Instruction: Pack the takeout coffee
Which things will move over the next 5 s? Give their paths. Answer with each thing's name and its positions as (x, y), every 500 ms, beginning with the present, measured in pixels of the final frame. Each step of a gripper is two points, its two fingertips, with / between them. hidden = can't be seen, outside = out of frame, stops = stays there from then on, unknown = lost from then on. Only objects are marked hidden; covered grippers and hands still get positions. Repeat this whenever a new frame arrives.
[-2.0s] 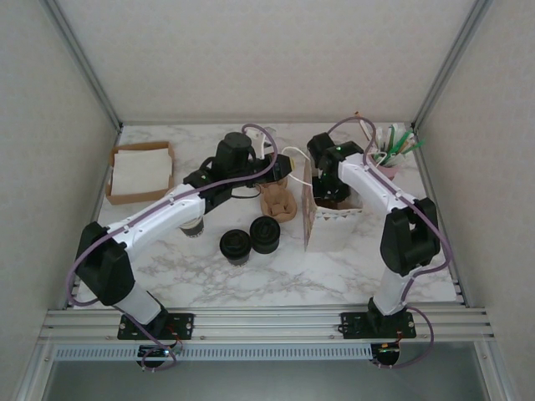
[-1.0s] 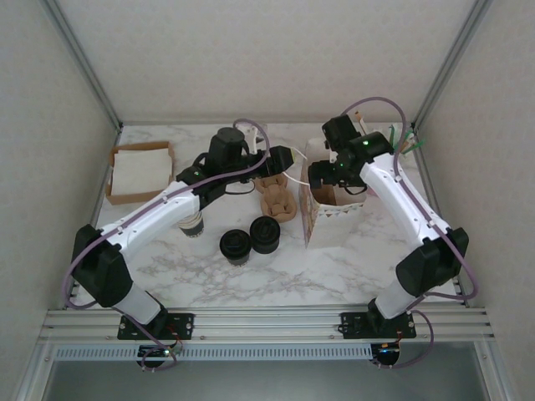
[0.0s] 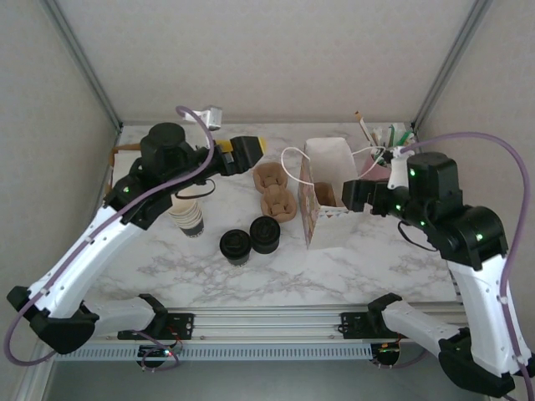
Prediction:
robot's left gripper: (240, 143)/(263, 141) (227, 173)/(250, 172) (209, 189)/(234, 184) (189, 197)/(212, 186) (193, 219)/(214, 206) (195, 239)/(214, 224) (184, 238)/(197, 218) (175, 235)/(186, 215) (174, 232)/(185, 212) stops
robot's right gripper: (347, 187)/(382, 187) (327, 208)/(356, 208) (302, 220)/(328, 216) (256, 238)/(285, 220) (245, 229)/(274, 212) (231, 235)/(257, 219) (226, 241)/(250, 224) (228, 248)/(248, 228) (226, 254)/(243, 233) stops

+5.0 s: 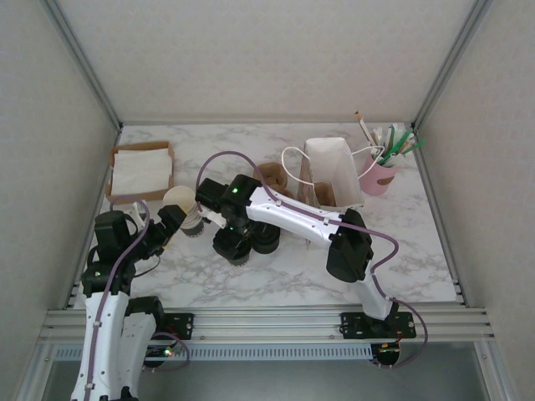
black lidded coffee cup: (236, 247) (236, 247) (236, 247) (236, 247) (236, 247) (237, 248) (243, 250) (255, 249) (277, 233) (302, 214) (316, 201)
robot's left gripper: (172, 231)/(184, 211) (172, 229)/(184, 210) (172, 229)/(184, 210) (172, 229)/(184, 210) (171, 226)/(183, 207) (168, 221)/(181, 203) (165, 209)/(180, 191) (180, 201)/(199, 186) (201, 192)/(221, 178) (217, 180)/(239, 168) (234, 170)/(256, 160)
robot's right gripper: (230, 252)/(244, 232) (229, 252)/(244, 232) (229, 253)/(245, 233) (229, 251)/(243, 232) (229, 250)/(243, 233) (230, 250)/(245, 234) (238, 251)/(254, 234) (252, 250)/(269, 233) (274, 245)/(293, 229) (303, 227)/(324, 211) (329, 197)/(354, 184)

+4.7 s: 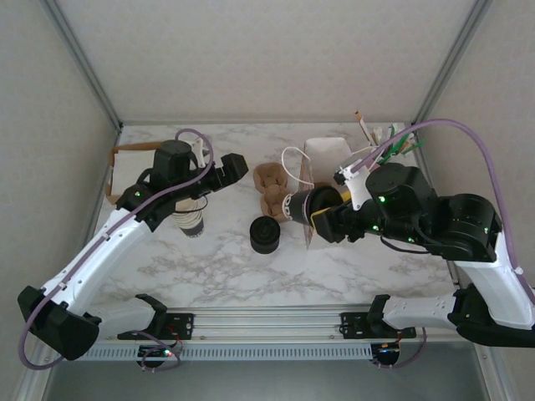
black lidded coffee cup: (312, 206) (319, 198) (326, 190) (333, 181) (332, 192) (330, 194) (327, 196) stops
robot's left gripper: (224, 175)/(246, 164) (242, 167)/(264, 157) (251, 165)/(273, 157) (252, 165)/(275, 159) (253, 176)/(275, 173) (258, 183)/(279, 187) (264, 188)/(286, 196) (268, 183)/(287, 189) (276, 169)/(288, 171) (278, 167)/(284, 167) (278, 168)/(284, 167)
robot's right gripper: (316, 215)/(338, 200) (334, 185)/(361, 175) (333, 175)/(360, 170) (329, 178)/(355, 175) (326, 189)/(350, 186) (323, 197)/(347, 194) (319, 200)/(341, 198) stops

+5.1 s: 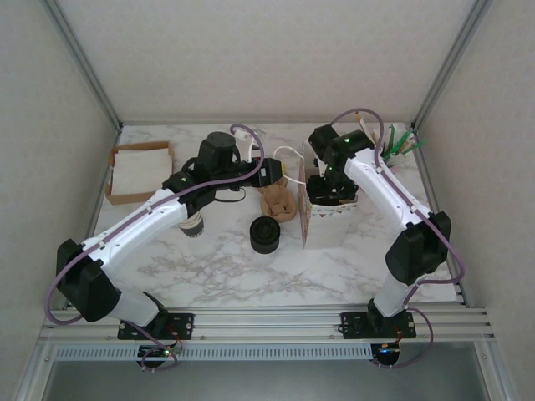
black lidded coffee cup: (325, 198) (324, 200) (324, 200) (324, 201) (324, 202) (324, 202) (324, 202) (324, 203) (324, 205) (324, 207) (324, 210)

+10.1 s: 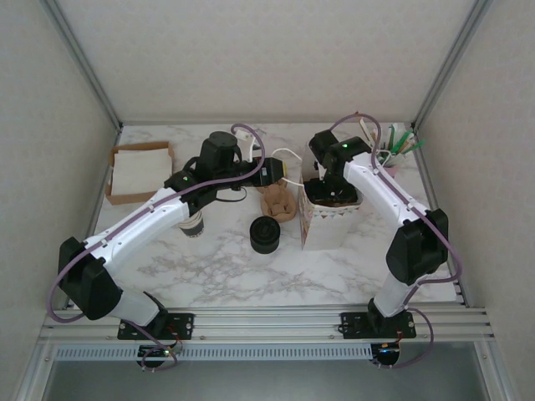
robot's left gripper: (277, 168)/(285, 167) (277, 168)/(285, 167) (277, 168)/(285, 167) (277, 168)/(286, 167) (275, 167)/(289, 165) (269, 161)/(289, 158) (252, 150)/(275, 148) (226, 149)/(250, 147) (201, 153)/(227, 143) (155, 154)/(180, 137) (146, 164)/(163, 150)
robot's right gripper: (311, 205)/(340, 203) (312, 201)/(342, 199) (313, 199)/(343, 197) (314, 194)/(345, 193) (319, 190)/(349, 188) (327, 188)/(354, 187) (350, 187)/(370, 187) (381, 201)/(400, 203) (402, 204)/(429, 210) (402, 189)/(427, 200) (400, 184)/(421, 199)

